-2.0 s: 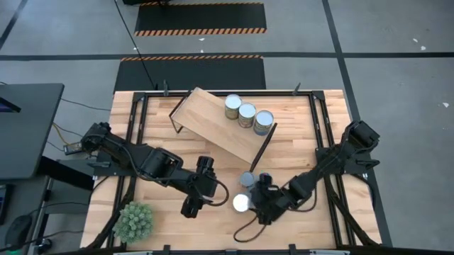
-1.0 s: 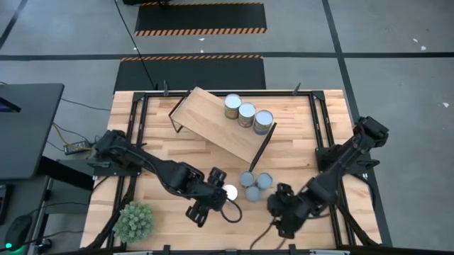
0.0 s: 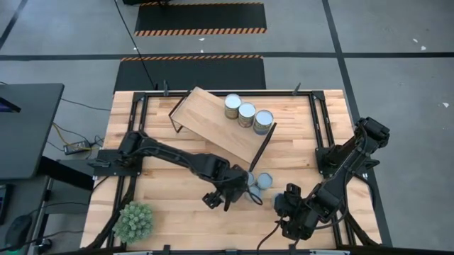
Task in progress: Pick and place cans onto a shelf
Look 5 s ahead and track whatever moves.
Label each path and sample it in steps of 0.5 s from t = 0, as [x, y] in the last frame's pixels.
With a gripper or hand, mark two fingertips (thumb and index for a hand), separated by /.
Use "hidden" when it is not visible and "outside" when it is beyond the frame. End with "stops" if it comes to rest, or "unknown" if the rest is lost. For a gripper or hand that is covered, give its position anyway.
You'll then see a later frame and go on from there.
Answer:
tall green-label can: hidden hidden hidden hidden [217, 149] [214, 110] [216, 103] stops
human hand: outside outside outside outside outside outside [191, 249]/[185, 253] [192, 247]/[186, 251] [193, 244]/[187, 250] [192, 244]/[179, 247] [191, 244]/[178, 247]
robot's left gripper: [237, 187]/[223, 202] [237, 188]/[223, 201] [235, 187]/[222, 199] [228, 183]/[219, 195] [216, 138]/[211, 153] [210, 95]/[208, 109] [213, 90]/[211, 104] [215, 91]/[212, 104] [215, 92]/[213, 106] stops
robot's right gripper: [276, 222]/[278, 205] [275, 221]/[277, 204] [275, 221]/[277, 204] [275, 220]/[278, 203] [275, 217]/[278, 200] [274, 214]/[277, 198] [272, 213]/[275, 196] [271, 213]/[274, 197] [270, 213]/[273, 197] stops

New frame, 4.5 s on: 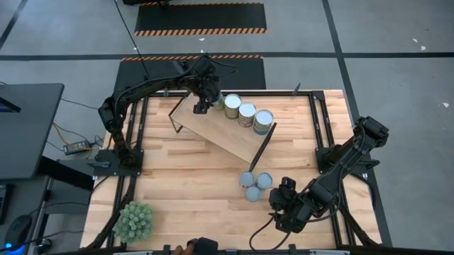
robot's left gripper: [215, 92]/[213, 106] [216, 90]/[214, 107] [214, 87]/[212, 105] [218, 91]/[214, 109] [214, 90]/[212, 108] [205, 85]/[207, 103] [207, 98]/[210, 116] [212, 120]/[214, 138] [220, 139]/[219, 156] [219, 158]/[218, 171] [210, 160]/[210, 170]
robot's right gripper: [269, 214]/[272, 197] [268, 215]/[271, 199] [267, 214]/[270, 198] [267, 214]/[269, 198] [266, 215]/[269, 198] [270, 208]/[272, 192] [276, 190]/[280, 175] [278, 186]/[283, 171] [278, 189]/[283, 174] [276, 192]/[281, 176] [275, 193]/[281, 175]

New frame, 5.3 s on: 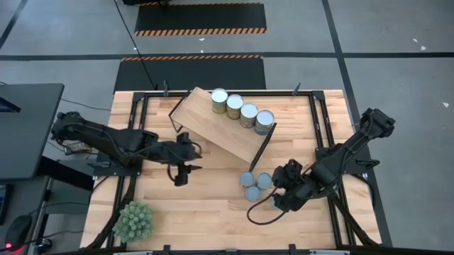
robot's left gripper: [203, 158]/[203, 167] [193, 152]/[194, 161] [192, 150]/[194, 158] stops
robot's right gripper: [271, 195]/[278, 177] [271, 193]/[279, 176] [280, 189]/[290, 174] [277, 185]/[286, 168] [265, 184]/[275, 168] [261, 186]/[268, 168] [260, 188]/[265, 170] [259, 186]/[264, 170] [260, 185]/[263, 172] [261, 187]/[264, 174] [264, 191]/[266, 176]

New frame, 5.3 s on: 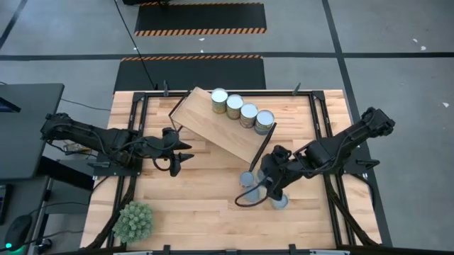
short teal-label can: [265, 176] [258, 154] [253, 138] [254, 141] [253, 143] [253, 143] [253, 143] [253, 143] [253, 143] [251, 143] [243, 141]
short red-label can: [247, 179] [247, 179] [247, 179] [247, 179] [247, 179] [247, 179] [247, 179] [247, 179] [247, 179] [243, 181] [226, 188]
robot's left gripper: [192, 147]/[194, 155] [192, 147]/[195, 155] [192, 145]/[195, 153] [193, 145]/[196, 153] [193, 145]/[196, 153] [193, 145]/[196, 153] [193, 146]/[196, 153] [195, 147]/[197, 155] [200, 161]/[201, 170] [201, 168]/[201, 178] [200, 169]/[200, 180]
robot's right gripper: [260, 184]/[263, 169] [253, 159]/[259, 145] [245, 142]/[252, 129] [247, 146]/[253, 133] [246, 149]/[253, 134] [244, 145]/[252, 130] [246, 154]/[253, 138] [261, 171]/[270, 155] [263, 178]/[274, 167] [257, 173]/[269, 166] [245, 184]/[255, 175]

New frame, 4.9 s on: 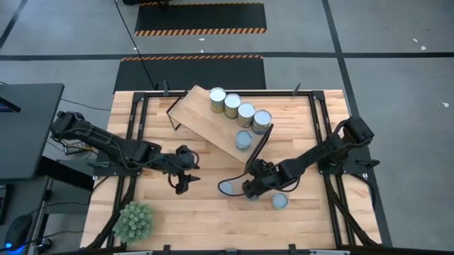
short red-label can: [226, 188] [226, 188] [226, 188] [225, 188] [224, 188] [223, 187] [222, 187] [219, 180] [217, 152] [222, 140] [226, 139]
robot's left gripper: [200, 169]/[201, 179] [202, 176]/[202, 187] [214, 180]/[215, 197] [225, 182]/[226, 200] [227, 181]/[226, 200] [227, 174]/[227, 192] [223, 176]/[223, 193] [218, 179]/[219, 192] [213, 146]/[220, 157] [218, 136]/[226, 145] [222, 134]/[230, 142]
robot's right gripper: [243, 184]/[253, 175] [253, 186]/[263, 175] [270, 187]/[281, 176] [274, 189]/[285, 178] [274, 190]/[285, 179] [273, 189]/[284, 179] [273, 188]/[284, 178] [272, 187]/[284, 177] stops

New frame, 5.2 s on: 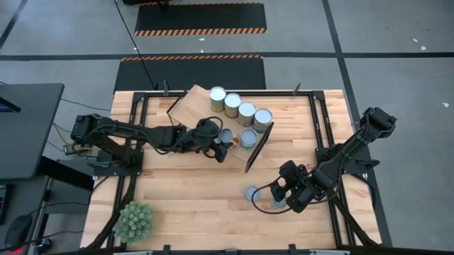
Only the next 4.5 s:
short red-label can: [227, 138] [228, 133] [230, 134] [233, 134] stops
robot's left gripper: [224, 135]/[232, 143] [225, 129]/[233, 138] [226, 128]/[232, 140] [226, 127]/[234, 144] [226, 128]/[233, 146] [224, 126]/[231, 144] [225, 141]/[228, 162] [206, 163]/[207, 184] [198, 169]/[200, 189] [193, 176]/[197, 195]
robot's right gripper: [269, 185]/[281, 176] [268, 183]/[280, 175] [266, 182]/[278, 173] [266, 182]/[278, 173] [266, 182]/[278, 174] [266, 182]/[277, 173] [267, 193]/[277, 182] [281, 202]/[289, 188] [295, 192]/[307, 180] [295, 195]/[308, 186]

